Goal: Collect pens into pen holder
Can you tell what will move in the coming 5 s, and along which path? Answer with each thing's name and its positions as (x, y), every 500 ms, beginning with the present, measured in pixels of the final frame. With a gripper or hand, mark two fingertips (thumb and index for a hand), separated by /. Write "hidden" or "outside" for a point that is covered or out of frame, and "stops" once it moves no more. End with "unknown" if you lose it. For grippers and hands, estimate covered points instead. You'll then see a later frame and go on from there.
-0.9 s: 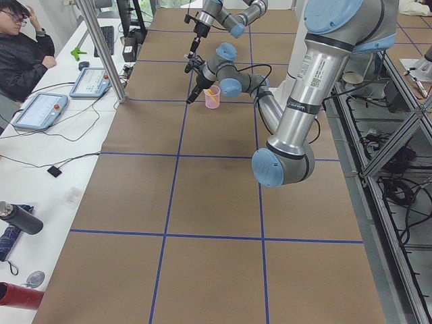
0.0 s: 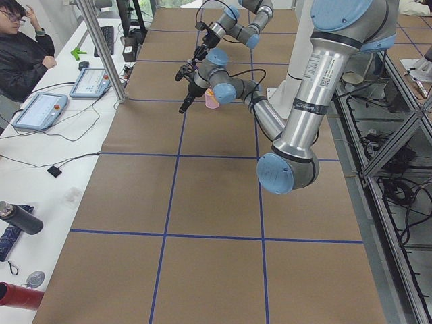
human hand on the left: (26, 15)/(24, 7) (25, 16)/(22, 8) (23, 16)/(20, 8) (21, 17)/(16, 9) (18, 18)/(13, 10) (15, 21)/(10, 14) (12, 24)/(7, 17) stops
robot's left gripper: (180, 113)/(188, 102) (180, 114)/(187, 103) (180, 115)/(187, 104) (180, 115)/(187, 104) (180, 115)/(187, 104) (178, 121)/(186, 109) (173, 134)/(184, 124) (163, 148)/(177, 137) (161, 159)/(175, 147) (159, 180)/(173, 166) (163, 205)/(174, 184)
robot's right gripper: (191, 66)/(190, 65) (196, 75)/(195, 74) (199, 78)/(198, 77) (202, 82)/(201, 81) (203, 83)/(200, 79) (204, 69)/(200, 64) (198, 50)/(198, 43) (196, 31)/(196, 24) (198, 27)/(199, 19) (199, 20)/(201, 13) (203, 9)/(204, 4)

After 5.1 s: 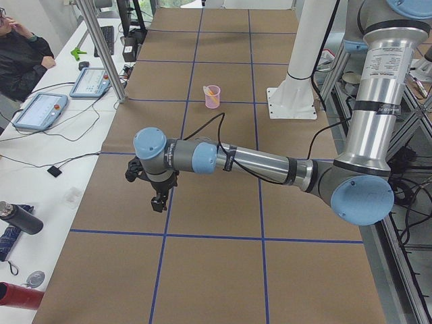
robot's left gripper: (165, 210)/(175, 188) (171, 228)/(179, 204) (174, 236)/(182, 211) (174, 236)/(182, 212) (175, 237)/(183, 213) (182, 243)/(190, 218) stops
robot's right gripper: (204, 8)/(205, 3) (209, 5)/(210, 1) (214, 6)/(215, 2) stops

